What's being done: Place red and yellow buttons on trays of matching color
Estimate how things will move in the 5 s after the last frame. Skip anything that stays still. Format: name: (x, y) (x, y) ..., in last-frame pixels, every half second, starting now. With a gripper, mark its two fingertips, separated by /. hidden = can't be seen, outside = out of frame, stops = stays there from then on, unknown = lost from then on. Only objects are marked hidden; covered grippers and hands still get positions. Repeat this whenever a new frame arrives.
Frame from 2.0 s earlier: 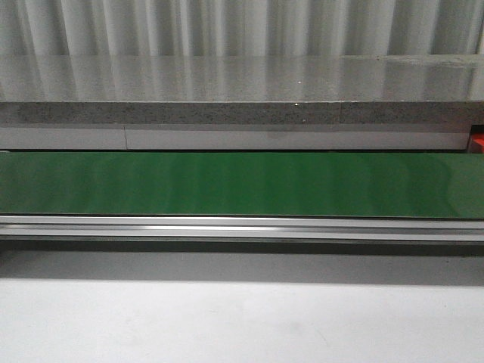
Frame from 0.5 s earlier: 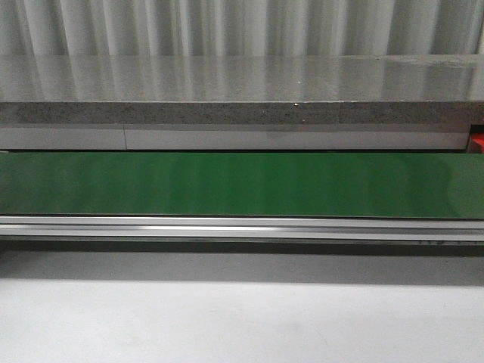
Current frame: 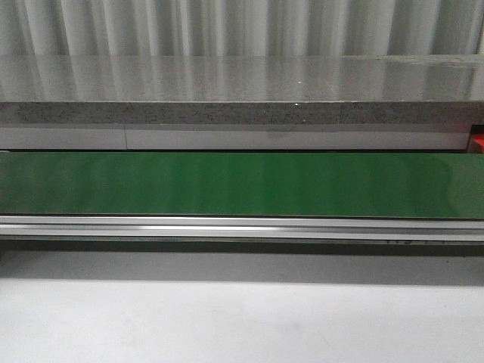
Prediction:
red mushroom push button: hidden hidden hidden (8, 157) (32, 157) (58, 157) (85, 157) (111, 157) (140, 157) (168, 157) (197, 157)

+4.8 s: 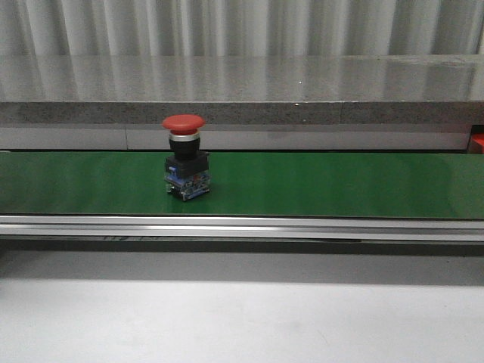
red mushroom push button: (186, 157) (214, 157) (240, 157) (271, 157) (300, 158) (327, 158) (356, 158) (386, 158) (402, 155) hidden hidden
yellow mushroom push button: hidden (0, 153) (11, 152) (38, 152) (66, 152) (91, 152) (118, 153) (145, 153) (172, 153) (198, 153) (224, 153)
robot's right gripper: outside outside outside outside outside (459, 99)/outside (400, 86)/(448, 90) (379, 151)/(423, 147) (392, 150)/(418, 147) outside outside

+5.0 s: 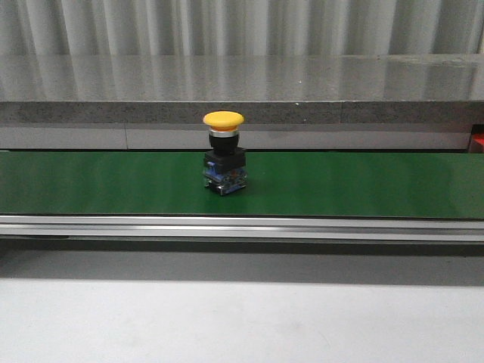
yellow mushroom push button: (225, 153) (250, 153) (278, 153) (307, 154) (337, 154) (366, 154) (396, 137) hidden hidden hidden hidden
robot's right gripper: outside outside outside outside (414, 104)/(459, 102) (352, 144)/(392, 136) (365, 140)/(388, 136) outside outside outside outside

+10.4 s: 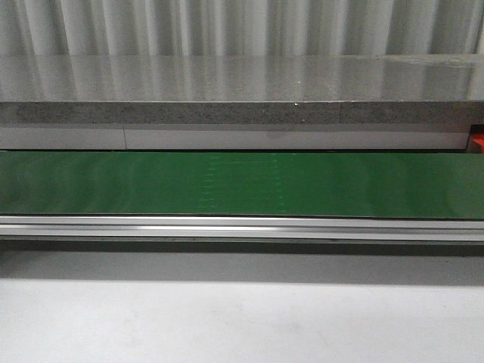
red mushroom push button: hidden hidden hidden hidden hidden (3, 155) (25, 155) (52, 155) (80, 155) (108, 155) (125, 155)

